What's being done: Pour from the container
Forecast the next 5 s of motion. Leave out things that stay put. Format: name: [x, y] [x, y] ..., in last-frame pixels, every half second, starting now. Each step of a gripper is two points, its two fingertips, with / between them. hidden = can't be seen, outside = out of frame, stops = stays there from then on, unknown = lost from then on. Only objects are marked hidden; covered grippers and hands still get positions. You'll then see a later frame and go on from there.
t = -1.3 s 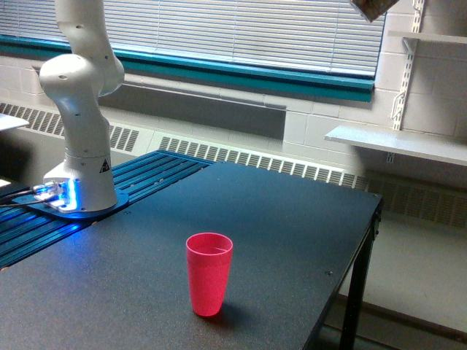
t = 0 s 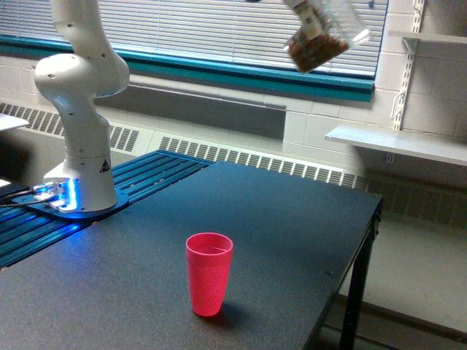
clear plastic jar: [328, 33] [274, 70] [220, 107] [193, 136] [183, 154] [175, 168] [173, 178] [176, 187] [177, 192] [183, 194] [187, 196]
brown almonds: [316, 51] [261, 87] [207, 123] [180, 147] [170, 161] [162, 174] [162, 183] [168, 192] [171, 197] [178, 199] [183, 202]
white robot gripper: [314, 37]/[336, 28] [256, 74]/[281, 67] [198, 112]/[225, 106] [171, 139]/[199, 134] [162, 156]/[191, 152] [154, 169]/[184, 166] [152, 178]/[183, 175] [155, 184]/[186, 183] [157, 188]/[188, 187] [163, 189]/[192, 190] [167, 188]/[194, 192]

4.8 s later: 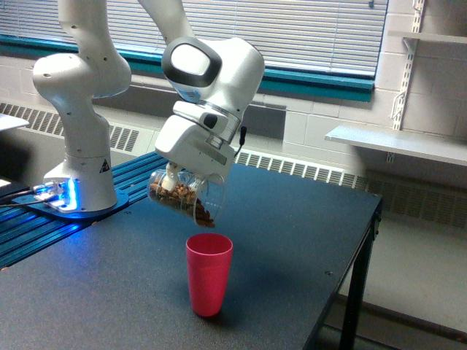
brown almonds: [182, 200] [186, 204] [189, 207] [187, 206] [186, 206] [183, 205] [182, 206] [179, 207] [176, 207] [177, 209] [181, 216]
white robot gripper: [166, 189]/[194, 191] [168, 187]/[195, 193] [166, 186]/[195, 195] [166, 184]/[194, 195] [165, 183]/[193, 196] [165, 182]/[193, 197] [165, 182]/[192, 198] [164, 181]/[191, 198] [160, 180]/[186, 198] stops

